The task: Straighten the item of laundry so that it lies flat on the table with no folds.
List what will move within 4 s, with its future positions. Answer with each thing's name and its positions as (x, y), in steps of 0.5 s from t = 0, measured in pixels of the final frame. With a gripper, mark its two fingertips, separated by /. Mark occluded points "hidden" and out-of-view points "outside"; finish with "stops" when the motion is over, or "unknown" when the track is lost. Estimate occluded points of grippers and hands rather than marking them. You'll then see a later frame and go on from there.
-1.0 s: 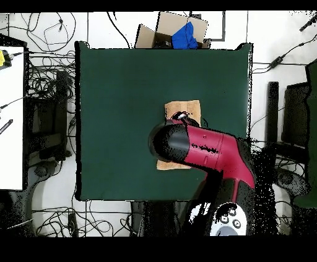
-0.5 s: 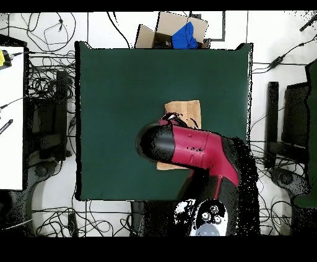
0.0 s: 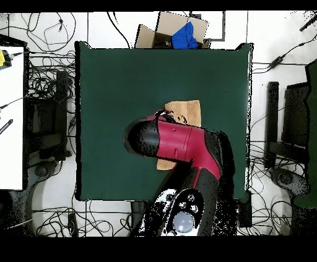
gripper: (177, 117)/(186, 123) (186, 112)/(193, 121) (198, 120)/(203, 129) (194, 120)/(199, 130) (188, 118)/(192, 127) (185, 113)/(189, 123) (186, 101)/(190, 110) (191, 93)/(196, 103) (190, 95)/(195, 105)

